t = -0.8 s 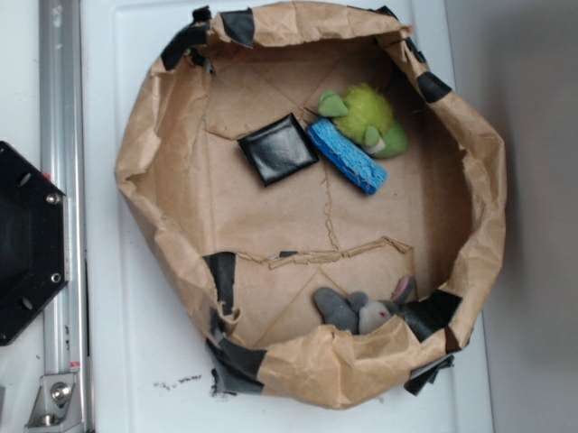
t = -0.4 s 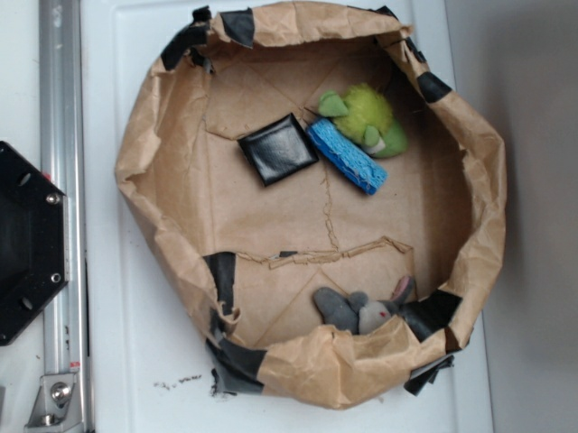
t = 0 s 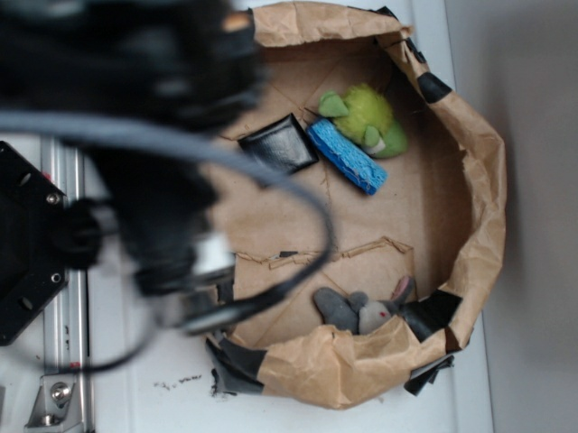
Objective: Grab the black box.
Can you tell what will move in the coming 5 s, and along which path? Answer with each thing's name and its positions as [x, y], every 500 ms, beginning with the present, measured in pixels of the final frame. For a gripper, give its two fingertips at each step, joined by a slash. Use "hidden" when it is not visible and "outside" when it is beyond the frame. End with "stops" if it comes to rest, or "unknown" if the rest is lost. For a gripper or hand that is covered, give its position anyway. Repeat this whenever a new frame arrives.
black robot gripper: [149, 216]/[185, 144] [231, 183]/[281, 139] [280, 162]/[339, 135] [266, 177]/[326, 150] [255, 164]/[314, 138] [249, 150]/[306, 126] [254, 163]/[311, 137] [255, 170]/[315, 147] [256, 168]/[309, 149] [291, 173]/[344, 153] [312, 176]/[366, 155]

